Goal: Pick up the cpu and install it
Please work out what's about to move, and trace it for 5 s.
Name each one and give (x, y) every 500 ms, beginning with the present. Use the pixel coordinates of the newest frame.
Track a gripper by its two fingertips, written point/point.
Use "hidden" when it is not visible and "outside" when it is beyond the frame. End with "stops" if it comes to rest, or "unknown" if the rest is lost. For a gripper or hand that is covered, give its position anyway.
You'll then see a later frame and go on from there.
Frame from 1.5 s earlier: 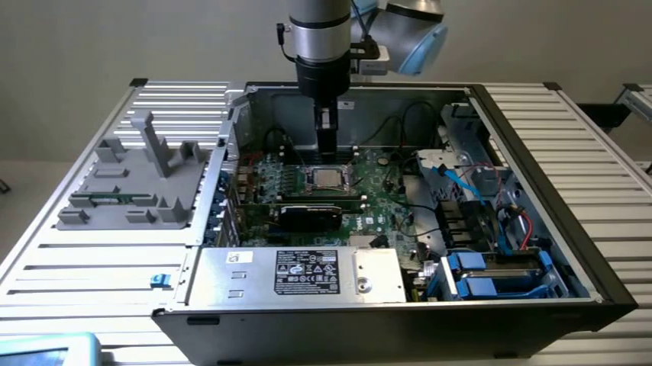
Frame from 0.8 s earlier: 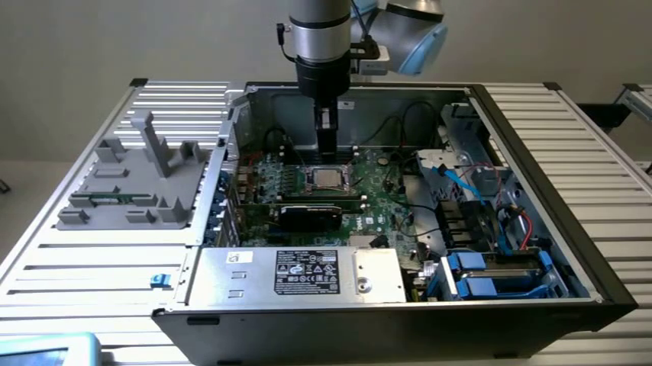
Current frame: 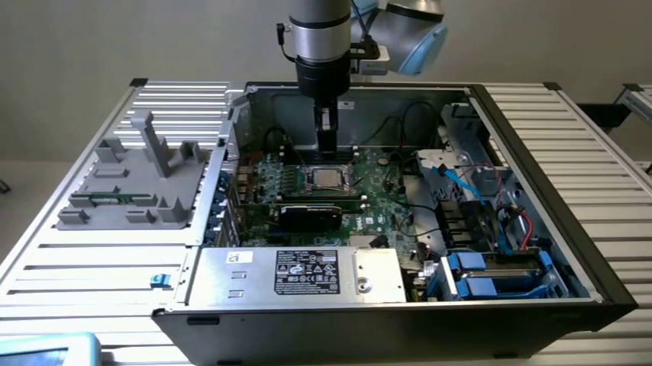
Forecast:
gripper: (329, 161)/(328, 141) (329, 158)/(328, 145) (329, 153)/(329, 150) (333, 152)/(333, 151) (343, 152)/(343, 151) (356, 152)/(356, 151) (369, 152)/(369, 151) (379, 152)/(379, 151) (386, 152)/(386, 152) (386, 156)/(386, 156) (386, 159)/(386, 158)

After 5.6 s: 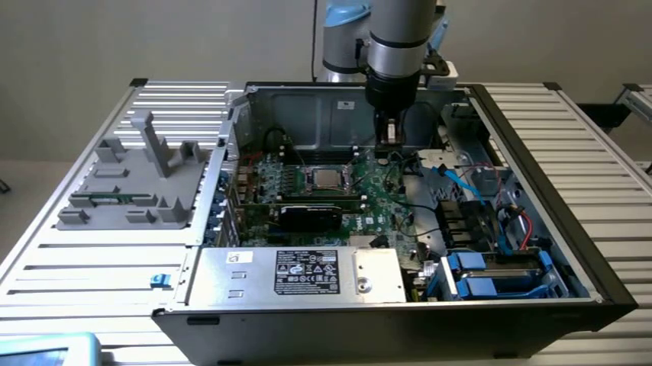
metal CPU socket lever: (354, 184) (349, 175) (346, 171) (338, 172) (332, 174) (328, 177) (327, 180) (326, 182) (326, 185) stops
gripper: (381, 157)/(381, 156) (372, 157)/(372, 156) (363, 156)/(363, 156) (354, 156)/(354, 155) (341, 156)/(341, 156) (329, 158)/(329, 157) (319, 161)/(319, 160) (314, 164)/(314, 163) (312, 166)/(312, 166) (311, 169)/(311, 169) (310, 172)/(310, 172)

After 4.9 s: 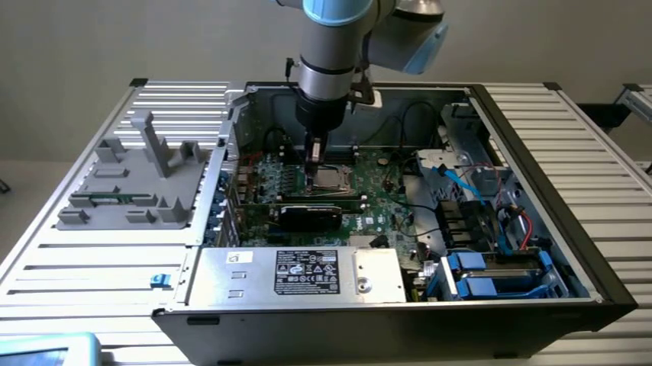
gripper: (310, 172)/(310, 171) (310, 175)/(310, 174) (309, 176)/(309, 175) (308, 177)/(308, 176) (308, 177)/(308, 176) (307, 177)/(307, 177) (305, 178)/(305, 177) (302, 176)/(302, 176) (300, 170)/(300, 170) (298, 163)/(298, 162) (297, 155)/(297, 154)

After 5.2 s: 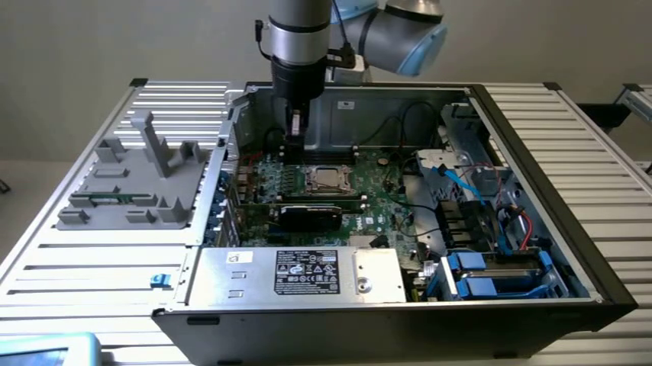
gripper: (297, 151)/(297, 151) (297, 142)/(297, 141) (296, 135)/(296, 134) (293, 129)/(293, 128) stops

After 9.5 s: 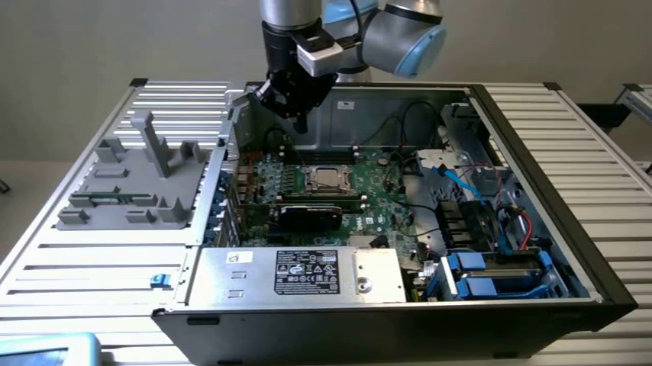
gripper: (300, 131)/(301, 131) (301, 132)/(302, 132) (301, 133)/(302, 132) (302, 133)/(303, 133) (302, 134)/(303, 134) (302, 134)/(303, 134) (300, 134)/(301, 133) (295, 132)/(296, 131) (291, 129)/(292, 129) (287, 129)/(288, 129) (285, 131)/(286, 131)

